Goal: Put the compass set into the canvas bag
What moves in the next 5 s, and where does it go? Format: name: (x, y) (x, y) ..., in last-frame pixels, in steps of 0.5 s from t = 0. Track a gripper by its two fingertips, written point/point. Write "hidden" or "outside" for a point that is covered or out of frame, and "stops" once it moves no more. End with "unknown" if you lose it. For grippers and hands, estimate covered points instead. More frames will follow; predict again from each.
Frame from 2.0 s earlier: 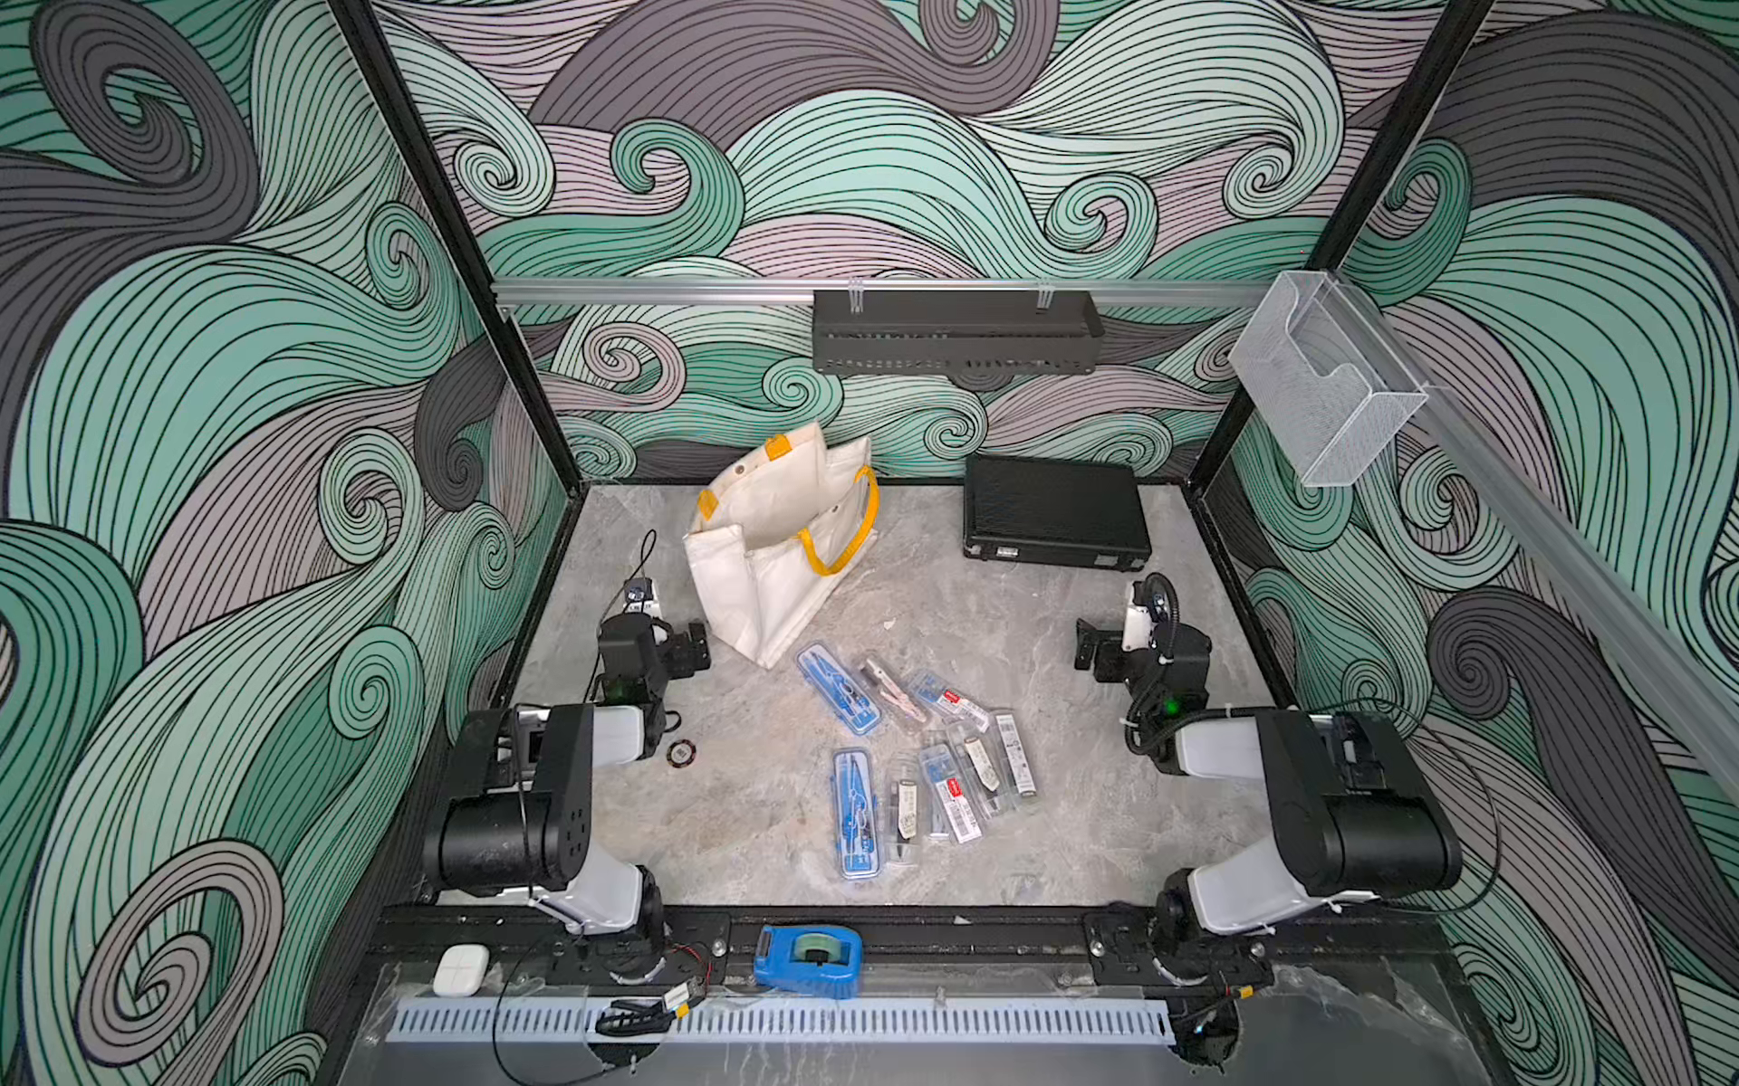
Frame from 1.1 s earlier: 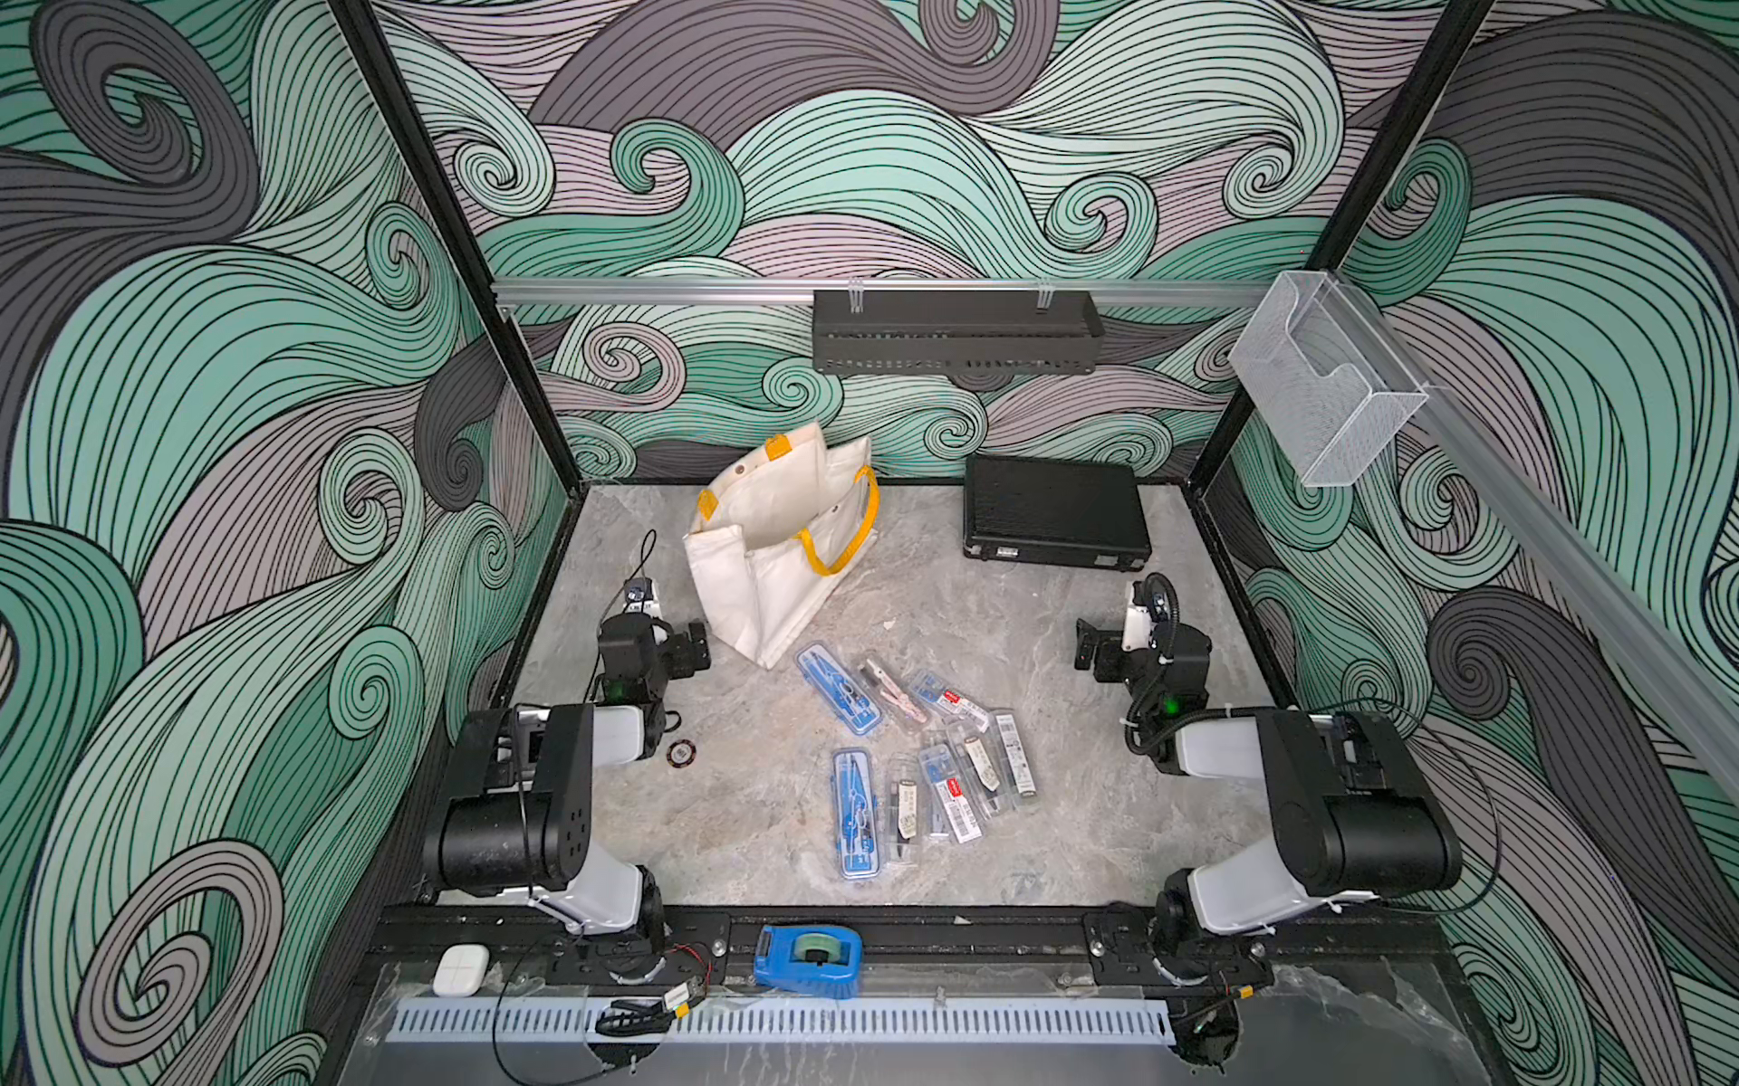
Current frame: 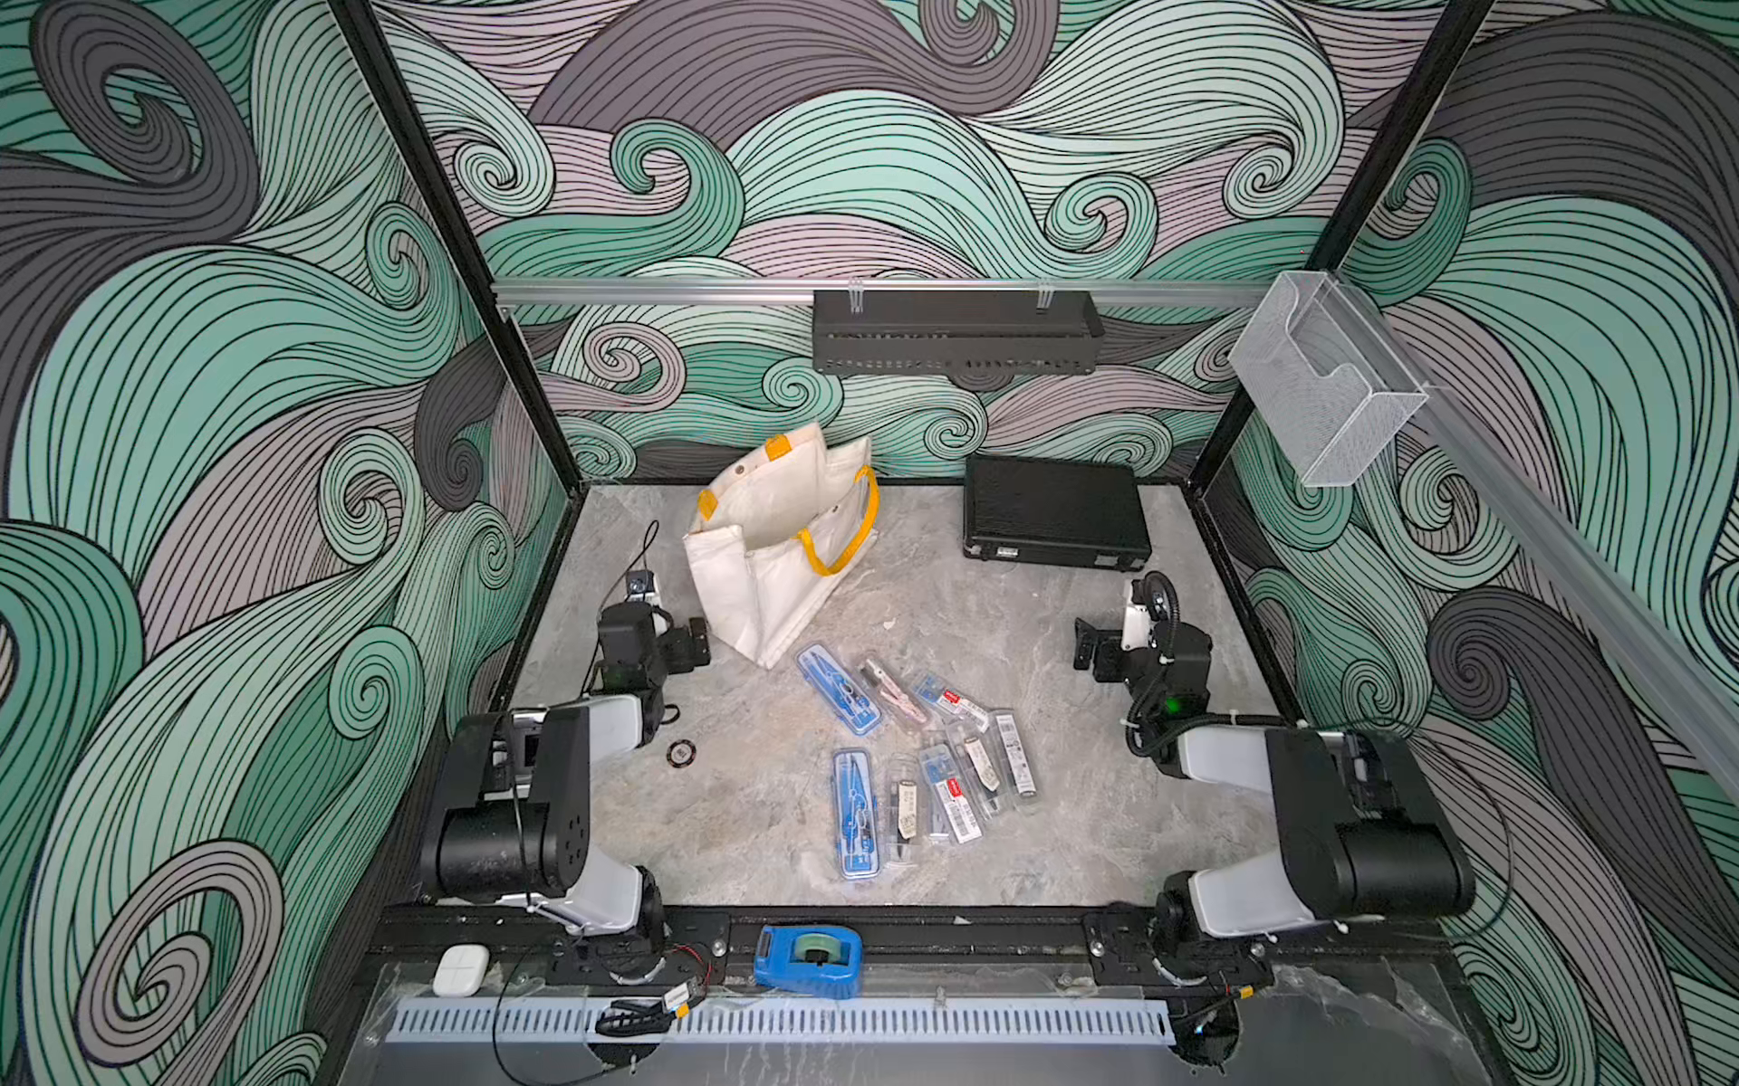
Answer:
left gripper: (709, 657)/(704, 622) (720, 624)/(709, 584) (755, 656)/(738, 614) (768, 680)/(746, 640) (772, 685)/(750, 645) (776, 689)/(755, 651) stops
right gripper: (1076, 665)/(1076, 624) (1103, 652)/(1114, 611) (1036, 677)/(1032, 634) (958, 708)/(938, 669) (920, 734)/(898, 698) (882, 760)/(858, 727) (872, 759)/(848, 726) (868, 750)/(845, 717) (864, 741)/(842, 709) (868, 734)/(845, 705) (872, 726)/(847, 701)

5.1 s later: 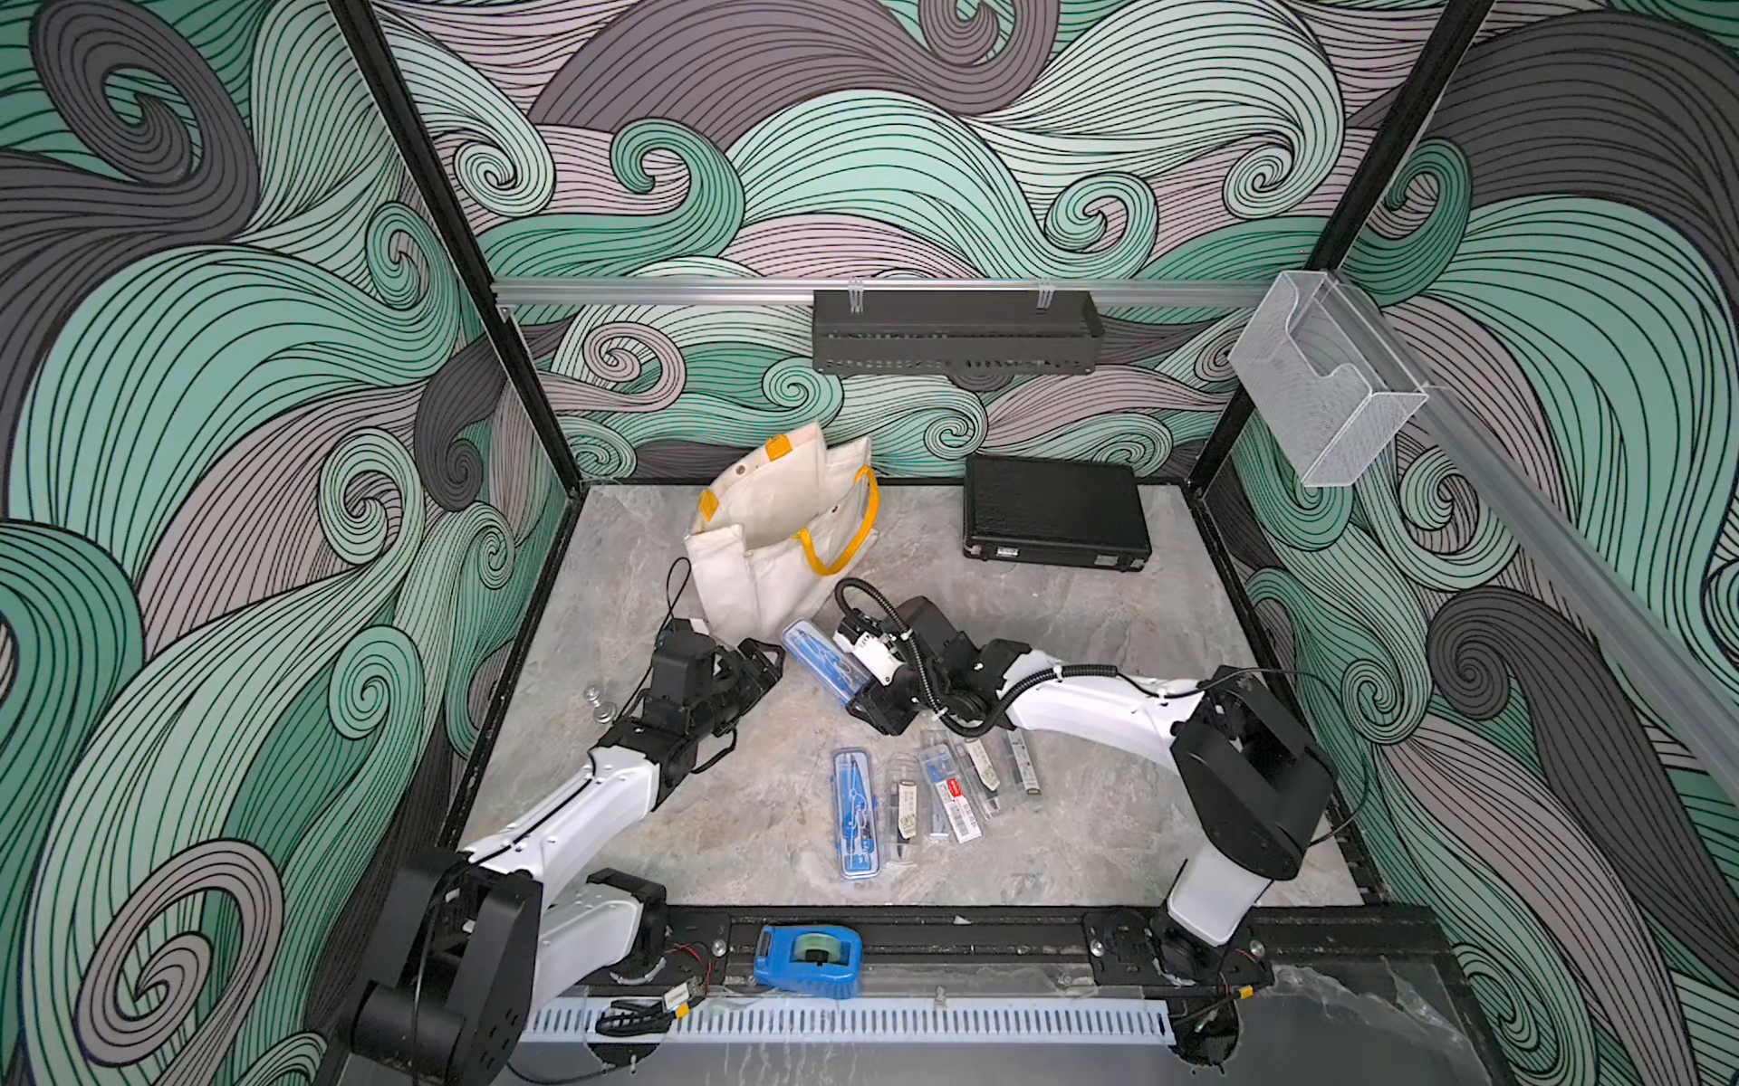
blue compass set case: (829, 665) (831, 668) (829, 668) (828, 663) (827, 657) (814, 623) (783, 544) (758, 481) hidden hidden hidden
left gripper: (780, 676)/(766, 643) (788, 649)/(796, 619) (788, 643)/(802, 622) (786, 638)/(800, 614) (784, 633)/(800, 607) (773, 599)/(788, 572) (748, 523)/(759, 494) (733, 467)/(740, 437) (756, 496)/(757, 461) (776, 515)/(773, 476) (784, 495)/(781, 453)
right gripper: (872, 725)/(848, 700) (864, 722)/(842, 700) (859, 722)/(837, 700) (886, 707)/(863, 676) (913, 691)/(889, 652) (931, 683)/(909, 640) (936, 687)/(919, 643) (940, 690)/(926, 647) (937, 693)/(925, 649) (932, 697)/(920, 654) (918, 709)/(898, 668)

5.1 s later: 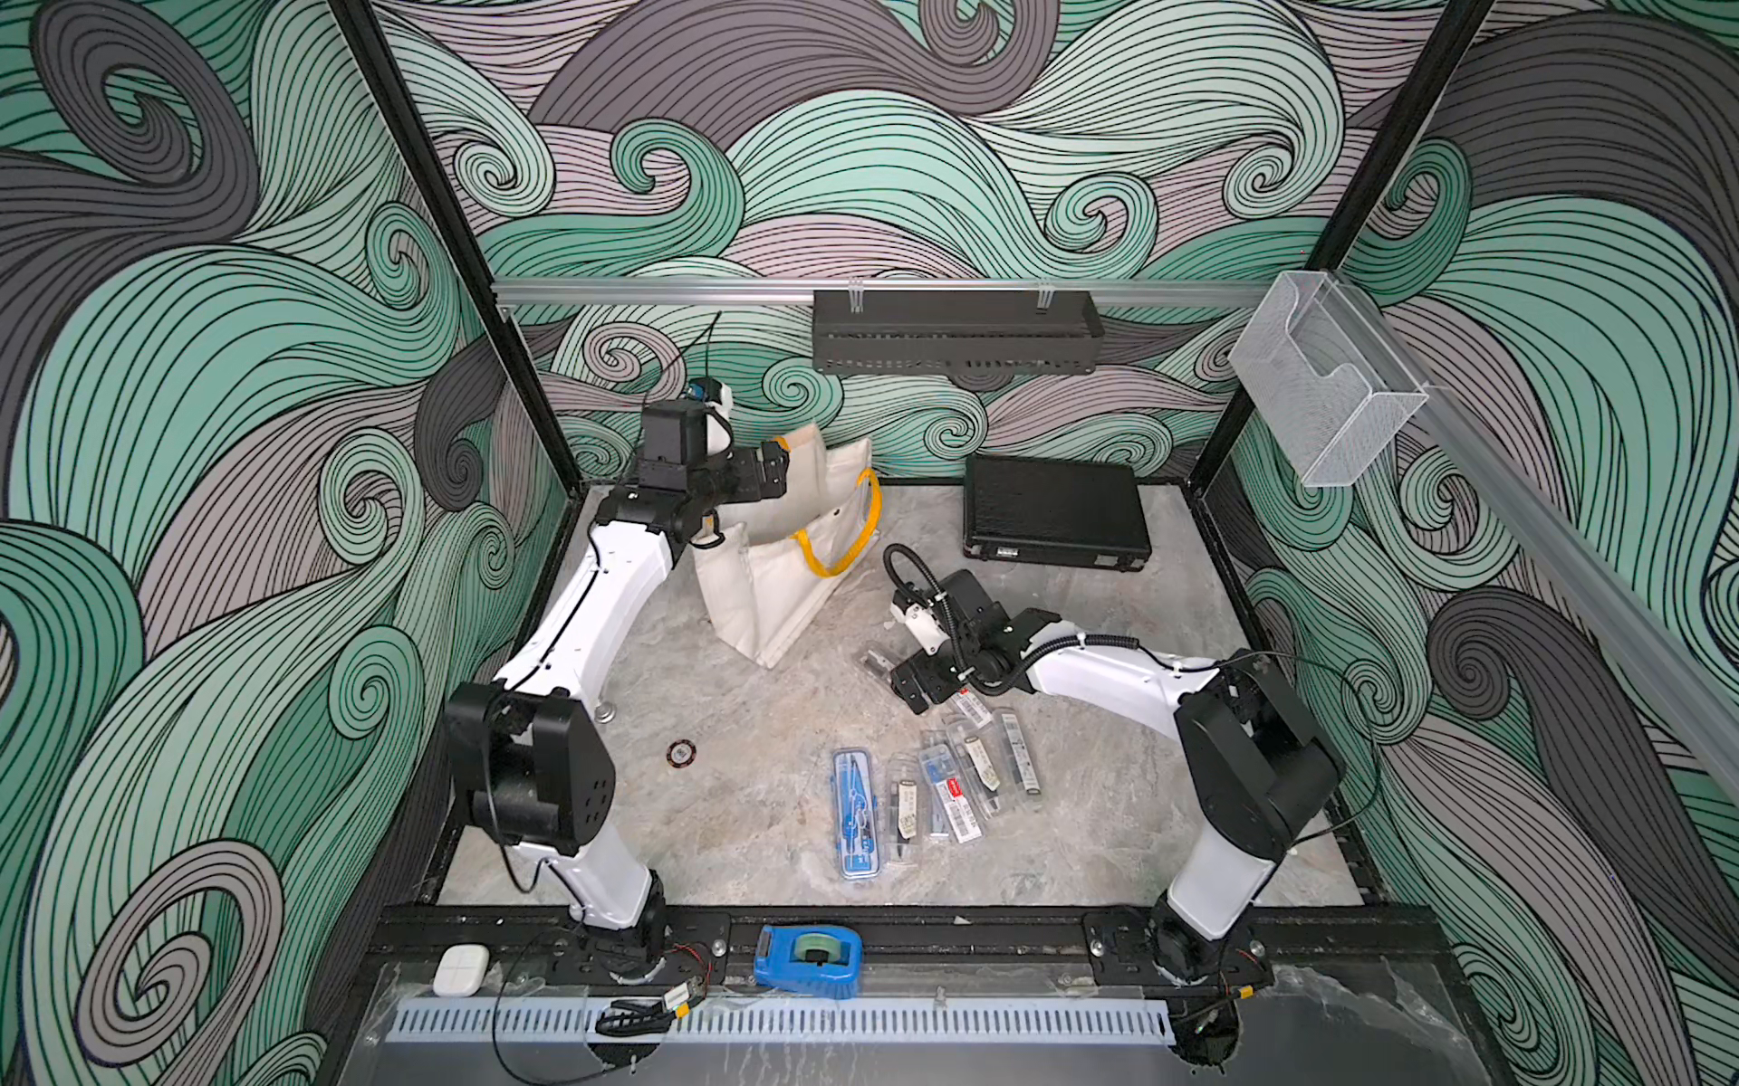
pink compass set case: (899, 679) (899, 679) (899, 679) (896, 680) (894, 681) (887, 667) (888, 651) (894, 643) stops
left gripper: (785, 491)/(783, 448) (762, 573)/(765, 527) (762, 638)/(771, 598) (774, 658)/(786, 628) (782, 657)/(796, 632) (795, 659)/(810, 634) (825, 648)/(841, 625) (857, 632)/(873, 610) (861, 630)/(878, 608) stops
right gripper: (916, 711)/(894, 671) (910, 706)/(888, 669) (903, 705)/(883, 671) (898, 706)/(879, 675) (895, 704)/(876, 674) (896, 693)/(875, 665) (899, 685)/(877, 659) (901, 681)/(879, 657) (897, 681)/(875, 657) (897, 681)/(872, 657) (914, 692)/(878, 654)

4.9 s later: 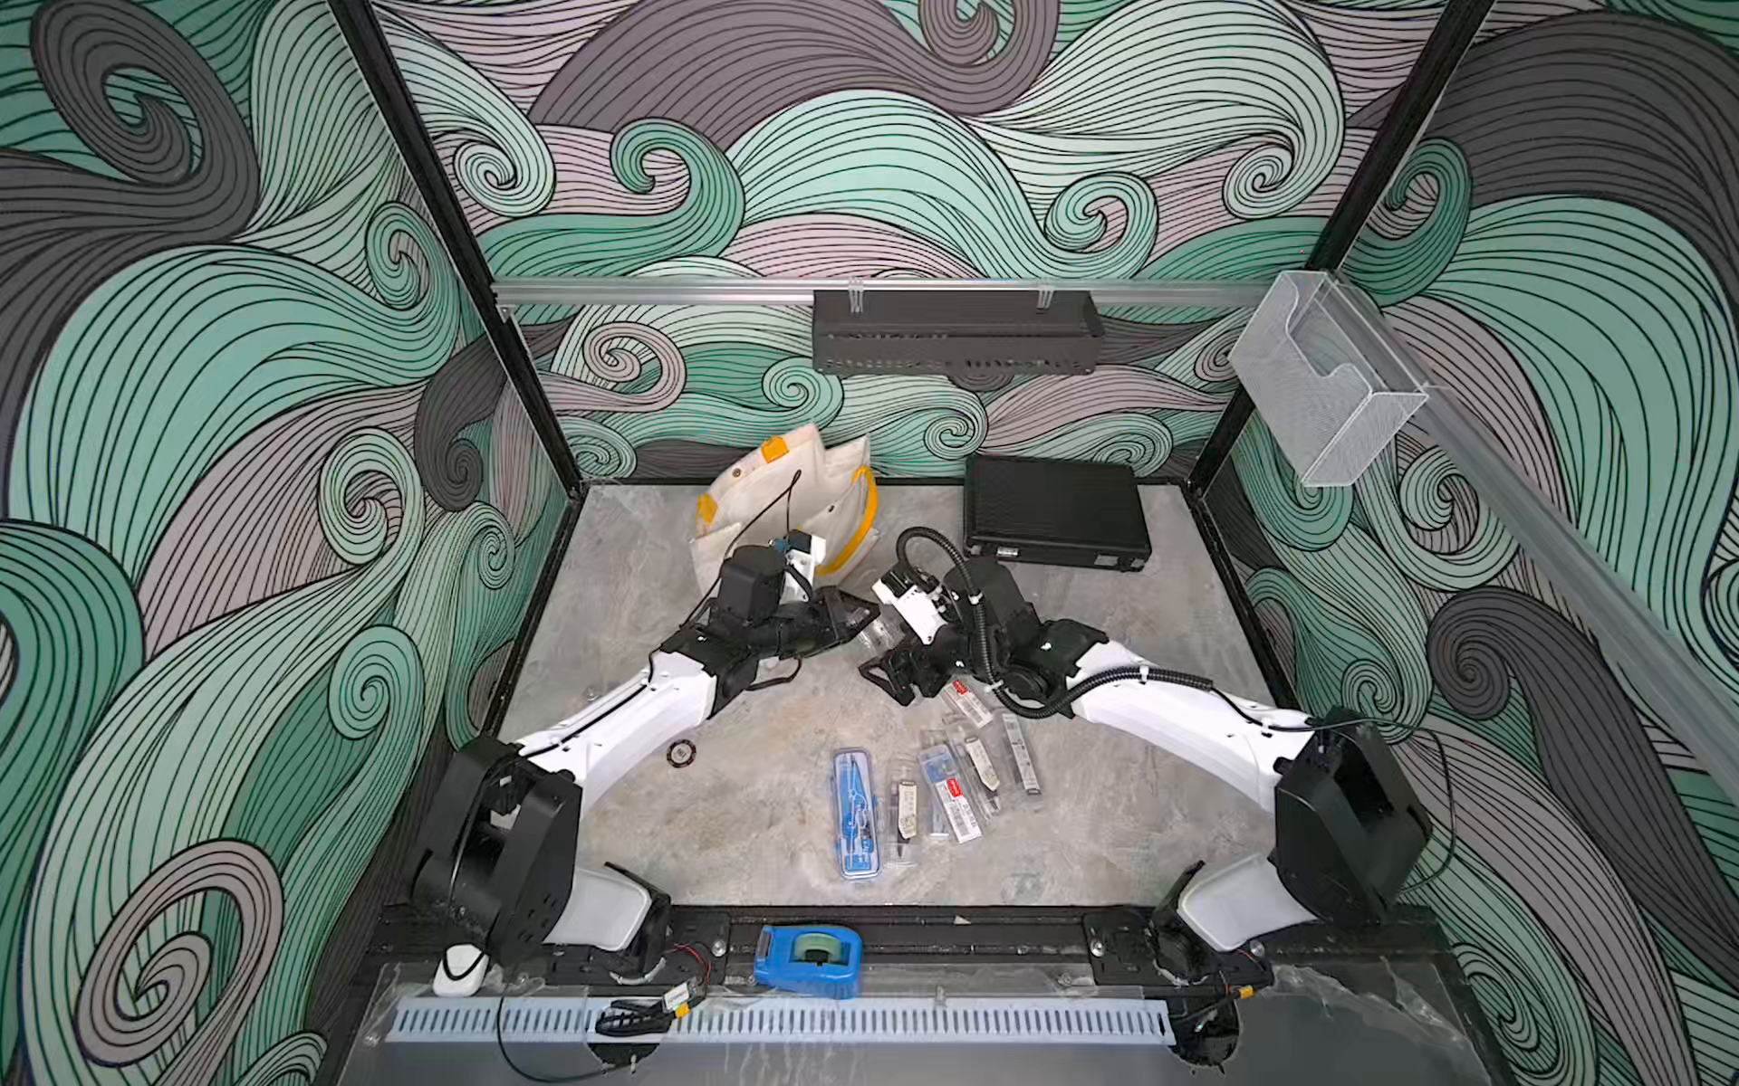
pink compass set case: (891, 643) (897, 603) (769, 448) hidden hidden hidden hidden hidden hidden hidden hidden
left gripper: (864, 627)/(880, 608) (867, 578)/(880, 554) (736, 445)/(742, 413) (747, 494)/(744, 459) (772, 515)/(768, 475) (805, 524)/(804, 480) (868, 558)/(876, 514) (917, 604)/(925, 561) (929, 615)/(938, 572) stops
right gripper: (899, 703)/(861, 668) (973, 649)/(943, 600) (975, 668)/(956, 624) (970, 681)/(956, 637) (972, 686)/(959, 643) (983, 697)/(973, 653) (1004, 721)/(996, 676) (1012, 754)/(1004, 706) (1015, 762)/(1008, 716) stops

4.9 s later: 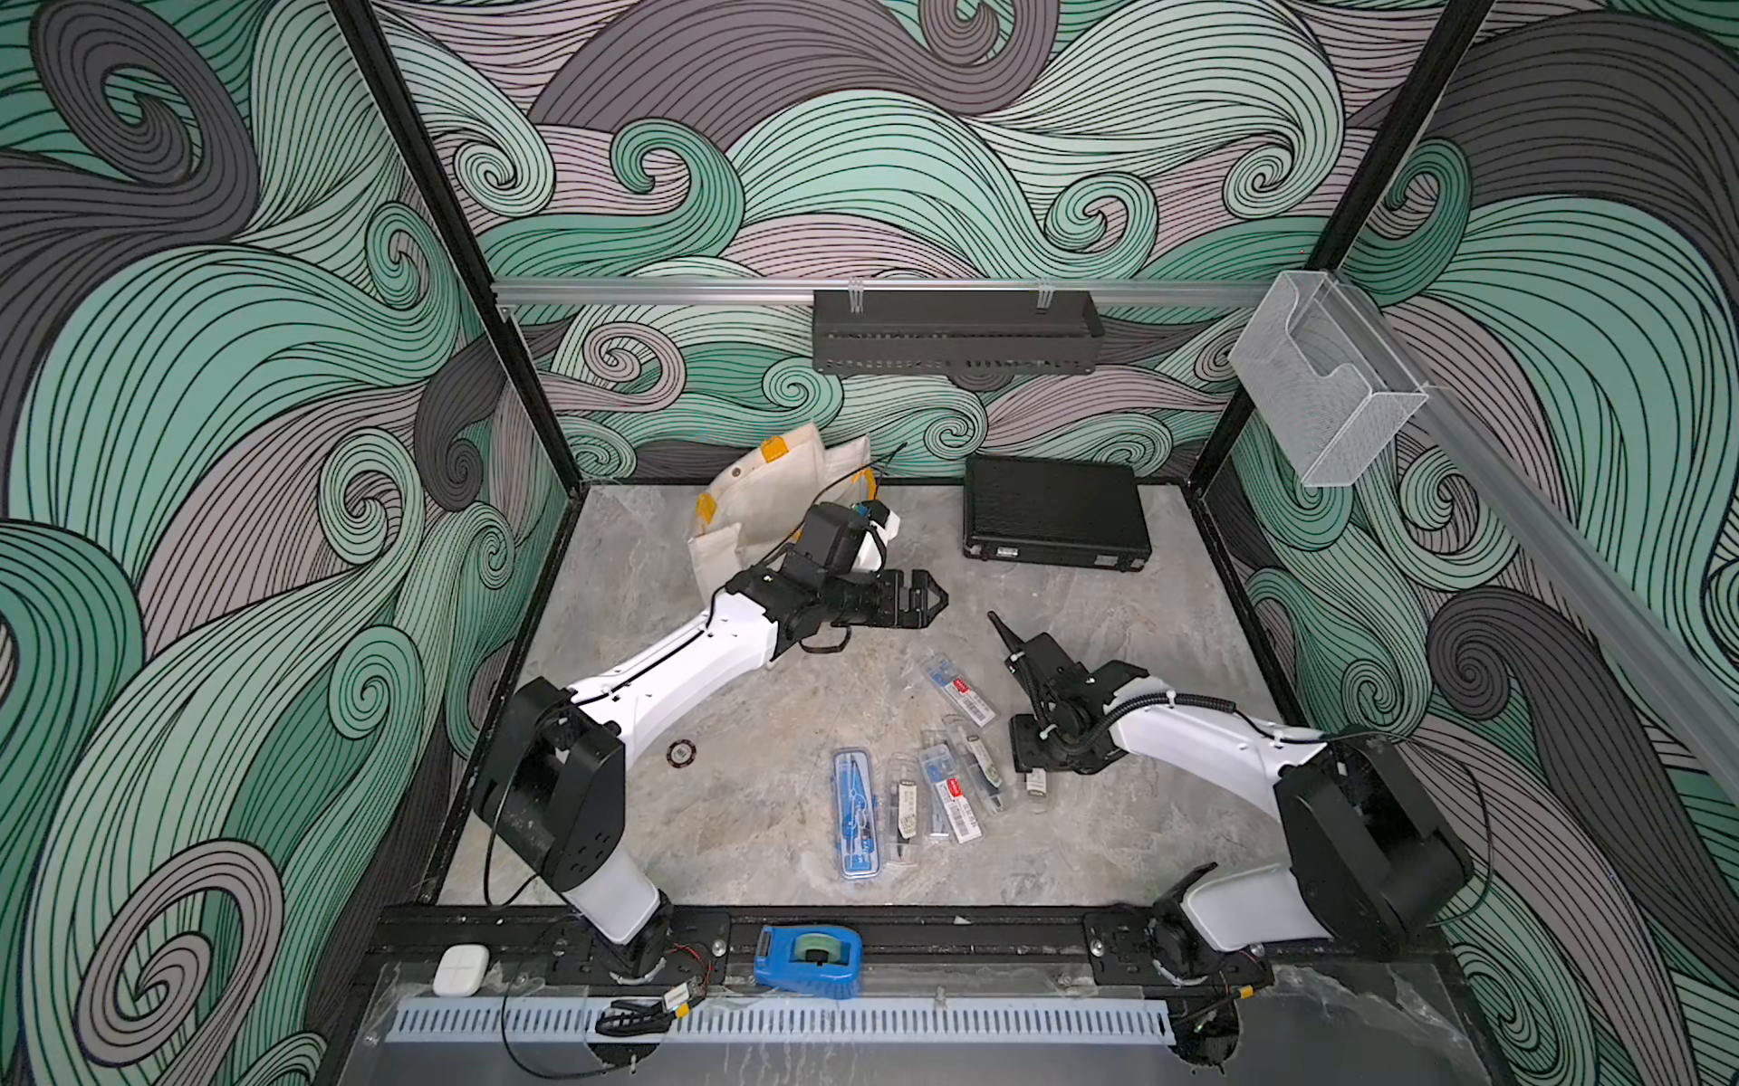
clear compass case with white label: (1035, 757) (1038, 755) (992, 681) (956, 660) (954, 657) (949, 647) (934, 618) (846, 501) hidden hidden hidden
left gripper: (932, 622)/(940, 581) (935, 624)/(943, 586) (940, 619)/(951, 589) (945, 622)/(956, 597) (943, 622)/(954, 605) (938, 615)/(949, 597) (923, 594)/(936, 573) (833, 498)/(838, 465) (777, 464)/(774, 429) (795, 512)/(795, 472) (807, 502)/(805, 459)
right gripper: (1022, 768)/(1013, 719) (1022, 768)/(1013, 719) (995, 719)/(975, 681) (967, 695)/(935, 657) (965, 692)/(932, 654) (971, 687)/(941, 647) (983, 673)/(961, 624) (988, 673)/(973, 625) (981, 690)/(973, 643) stops

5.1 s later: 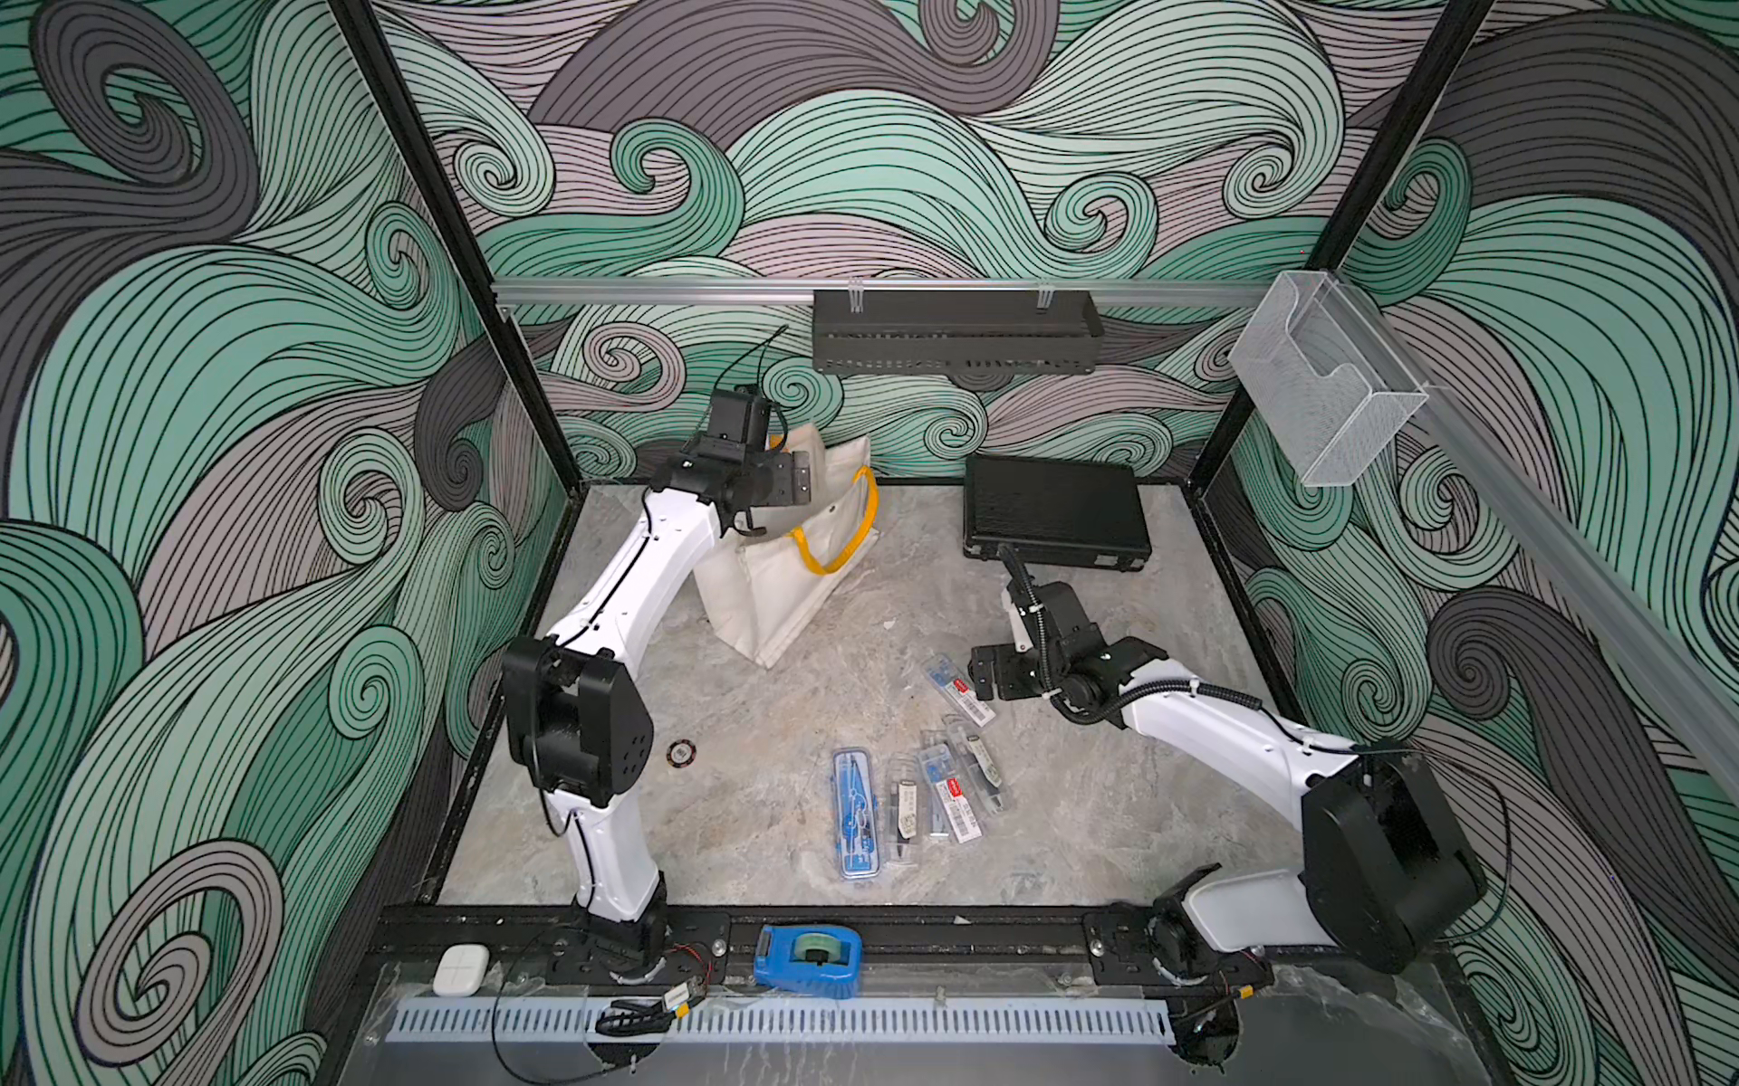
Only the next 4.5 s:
clear compass case with red label: (962, 698) (962, 698) (962, 698) (974, 692) (982, 690) (982, 681) (964, 657) (959, 657) hidden hidden
left gripper: (810, 500)/(807, 456) (899, 578)/(908, 529) (910, 646)/(913, 600) (911, 652)/(913, 603) (914, 654)/(914, 605) (924, 648)/(922, 603) (942, 636)/(943, 604) (932, 616)/(941, 593) (897, 574)/(901, 543) (862, 533)/(861, 493)
right gripper: (978, 698)/(973, 649) (975, 706)/(967, 660) (945, 717)/(937, 676) (963, 700)/(958, 660) (969, 701)/(963, 660) (975, 702)/(965, 663) (972, 694)/(947, 662) (969, 691)/(943, 656) (973, 695)/(950, 654) (977, 699)/(957, 652)

